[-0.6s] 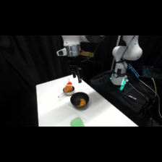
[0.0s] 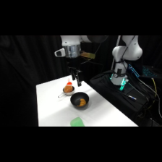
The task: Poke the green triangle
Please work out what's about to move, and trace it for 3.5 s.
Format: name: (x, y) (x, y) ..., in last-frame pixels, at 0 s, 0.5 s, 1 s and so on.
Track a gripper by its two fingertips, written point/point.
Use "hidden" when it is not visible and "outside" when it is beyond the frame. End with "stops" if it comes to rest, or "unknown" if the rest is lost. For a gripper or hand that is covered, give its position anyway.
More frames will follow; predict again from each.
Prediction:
black robot gripper: (74, 80)/(79, 86) (73, 90)/(77, 95) (72, 100)/(74, 103) (72, 111)/(73, 113) (75, 123)/(75, 124) (75, 128)/(75, 129) (74, 126)/(75, 127) (76, 109)/(77, 111)

